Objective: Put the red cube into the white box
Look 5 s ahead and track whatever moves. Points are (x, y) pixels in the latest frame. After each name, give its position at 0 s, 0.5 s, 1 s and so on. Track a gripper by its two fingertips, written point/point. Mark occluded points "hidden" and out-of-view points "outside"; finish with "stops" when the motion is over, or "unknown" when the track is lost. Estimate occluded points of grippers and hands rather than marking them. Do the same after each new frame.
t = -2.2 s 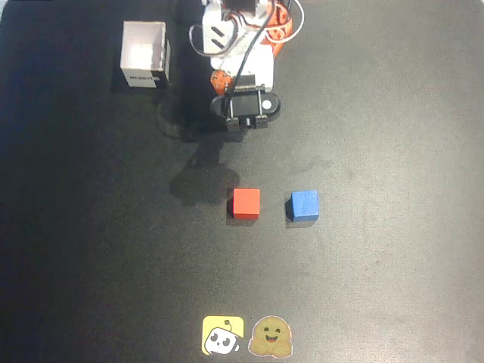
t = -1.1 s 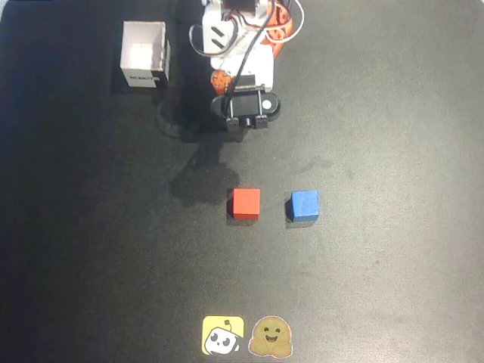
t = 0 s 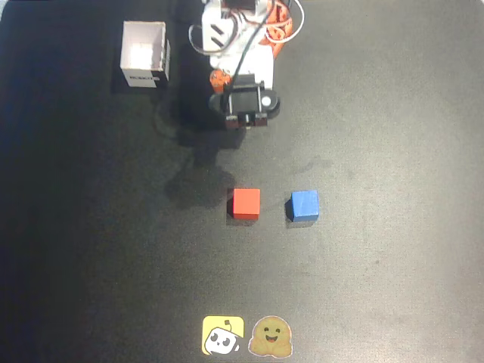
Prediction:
red cube: (246, 204) (246, 204) (246, 204) (246, 204) (246, 204) (246, 204) (246, 204) (239, 197) (231, 188) (223, 178) (181, 118)
gripper: (245, 130)/(245, 130) (240, 141)/(237, 141) (244, 179)/(241, 179) (257, 198)/(241, 199) (262, 207)/(233, 210) (265, 211)/(234, 215) (271, 220)/(243, 225) (263, 216)/(247, 218) (259, 205)/(244, 207) (237, 193)/(221, 195) (181, 159)/(163, 158)

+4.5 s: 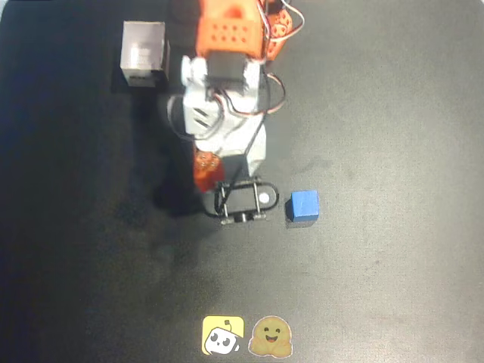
red cube: (223, 178) (181, 118) (139, 58) (124, 18) (127, 8) (130, 9) (132, 11) (137, 12) (138, 18) (138, 25) (140, 42)
gripper: (237, 193)/(221, 195) (181, 159)/(163, 158) (133, 92)/(116, 85) (112, 40)/(95, 30) (128, 36)/(113, 26) (129, 27)/(116, 15) (137, 30)/(125, 18) (142, 29)/(129, 17) (139, 35)/(127, 24) (139, 42)/(126, 30) (136, 45)/(113, 25)

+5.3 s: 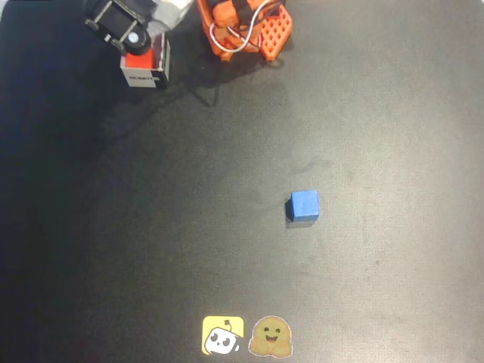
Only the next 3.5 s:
gripper: (133, 43)/(124, 34) (113, 63)/(113, 63) (177, 139)/(176, 139) (239, 143)/(239, 143) (244, 125)/(244, 125) (245, 127)/(245, 127) (241, 127)/(241, 127) unknown

